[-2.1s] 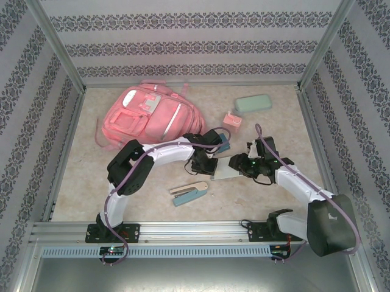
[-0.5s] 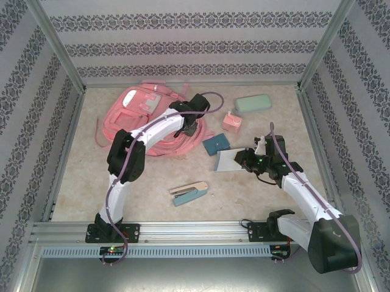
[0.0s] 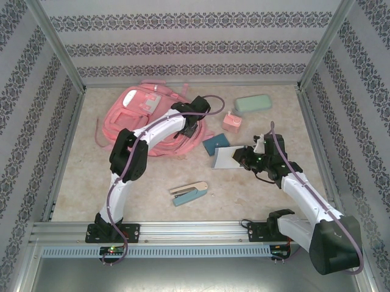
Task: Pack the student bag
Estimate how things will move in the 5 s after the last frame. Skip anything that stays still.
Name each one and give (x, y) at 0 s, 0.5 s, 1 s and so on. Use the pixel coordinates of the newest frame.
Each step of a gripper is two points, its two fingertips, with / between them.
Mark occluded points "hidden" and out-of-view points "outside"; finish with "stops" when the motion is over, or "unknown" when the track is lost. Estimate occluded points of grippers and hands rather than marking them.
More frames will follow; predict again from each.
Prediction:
white notebook: (229, 157) (208, 139) hidden hidden hidden hidden hidden hidden hidden hidden hidden
robot's left gripper: (180, 128)/(180, 128) (171, 106)/(172, 106) (164, 97)/(164, 97) (159, 91)/(159, 91) (158, 91)/(159, 91) (160, 91)/(160, 91) (159, 92)/(160, 92) (159, 94)/(160, 93) (161, 95)/(161, 95) (162, 96)/(163, 96) (164, 97)/(164, 97)
robot's right gripper: (232, 156)/(233, 157) (213, 138)/(214, 139) (185, 120)/(186, 122) (160, 108)/(161, 110) (161, 112)/(166, 118) (163, 113)/(164, 114) (156, 111)/(160, 115) (168, 110)/(174, 116) (198, 116)/(207, 122) (235, 116)/(245, 123) (243, 101)/(247, 104)

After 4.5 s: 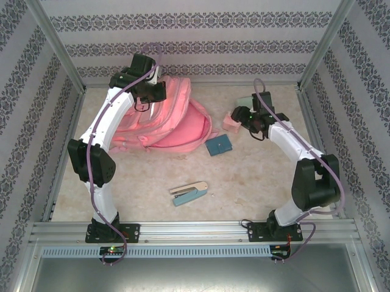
mint green pencil case: (253, 103) (252, 103) (250, 103) (258, 116) (265, 130) (266, 130) (266, 129) (264, 122) (253, 115) (207, 123) (184, 119)
robot's left gripper: (162, 96)/(163, 96) (164, 97)/(164, 97) (164, 97)/(164, 97) (164, 97)/(165, 97) (168, 103)/(169, 103) (169, 105)/(169, 105) (169, 105)/(169, 105) (168, 105)/(169, 105) (164, 99)/(165, 99) (157, 91)/(158, 90) (159, 90)/(159, 89)
robot's right gripper: (235, 116)/(245, 123) (243, 101)/(247, 104) (239, 95)/(243, 99) (246, 110)/(250, 115) (249, 123)/(262, 132) (253, 134)/(270, 144) (252, 133)/(268, 143) (257, 136)/(269, 143) (236, 128)/(251, 133) (187, 126)/(201, 128) (173, 125)/(186, 128)

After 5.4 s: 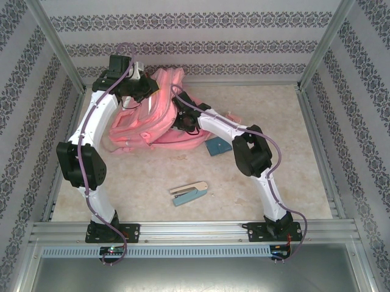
pink box-shaped pencil sharpener: (232, 122) (232, 122) hidden hidden (232, 122) (231, 122) (230, 123) (228, 126) (229, 133) stops
robot's right gripper: (171, 123)/(184, 126) (165, 120)/(179, 123) (172, 119)/(190, 122) (188, 128)/(208, 130) (214, 138)/(233, 140) (228, 124)/(247, 125) (223, 119)/(242, 118) (218, 126)/(235, 122) (218, 135)/(237, 131) (218, 128)/(237, 125) (217, 135)/(236, 132)

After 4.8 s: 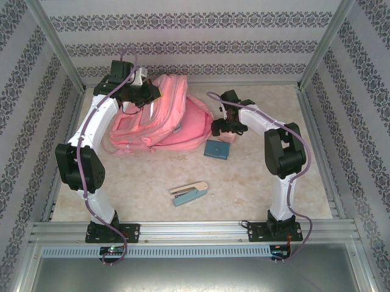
pink box-shaped pencil sharpener: (228, 134) (227, 134) (227, 133) hidden hidden hidden (195, 109) (194, 110) stops
dark teal wallet: (217, 149) (216, 150) (216, 151) (216, 151) (215, 151) (215, 151) (215, 151) (215, 151) (215, 151) (215, 151) (212, 156)
robot's right gripper: (218, 133)/(237, 130) (220, 138)/(234, 135) (221, 131)/(233, 129) (220, 136)/(233, 134) (221, 132)/(231, 130) (196, 118)/(206, 118) (191, 108)/(199, 112) (186, 109)/(202, 117) (197, 116)/(216, 120) (209, 141)/(228, 142) (211, 153)/(226, 152)

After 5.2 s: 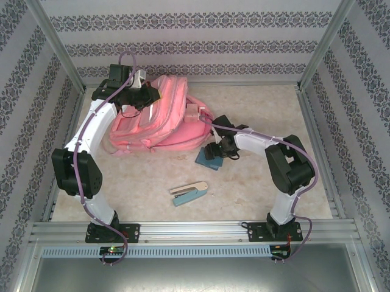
dark teal wallet: (210, 159) (211, 162) (209, 165) (202, 152) (194, 135) (189, 128) (188, 137) (189, 134) stops
robot's right gripper: (209, 156)/(223, 154) (210, 157)/(227, 155) (213, 162)/(219, 162) (216, 158)/(216, 158) (200, 126)/(200, 126) (192, 122)/(192, 122) (196, 138)/(196, 138) (192, 128)/(203, 130) (192, 162)/(201, 158) (187, 189)/(197, 179) (186, 185)/(192, 178)

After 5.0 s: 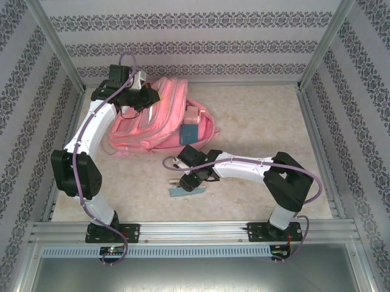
blue and cream stapler: (186, 187) (186, 186) (188, 162) (189, 138) (185, 131) (175, 134) (171, 137) hidden hidden hidden hidden
robot's left gripper: (160, 99)/(160, 99) (160, 99)/(160, 99) (160, 99)/(160, 99) (159, 98)/(160, 98) (160, 98)/(161, 98) (160, 98)/(161, 98) (160, 98)/(160, 98) (159, 103)/(164, 100) (150, 118)/(157, 114) (135, 156)/(141, 150) (139, 158)/(144, 151)
robot's right gripper: (186, 185)/(193, 178) (190, 182)/(192, 180) (195, 175)/(197, 174) (199, 138)/(201, 138) (182, 118)/(183, 118) (171, 133)/(173, 132) (179, 130)/(189, 127) (198, 129)/(207, 128) (201, 134)/(211, 133) (186, 149)/(196, 146) (178, 155)/(188, 152)

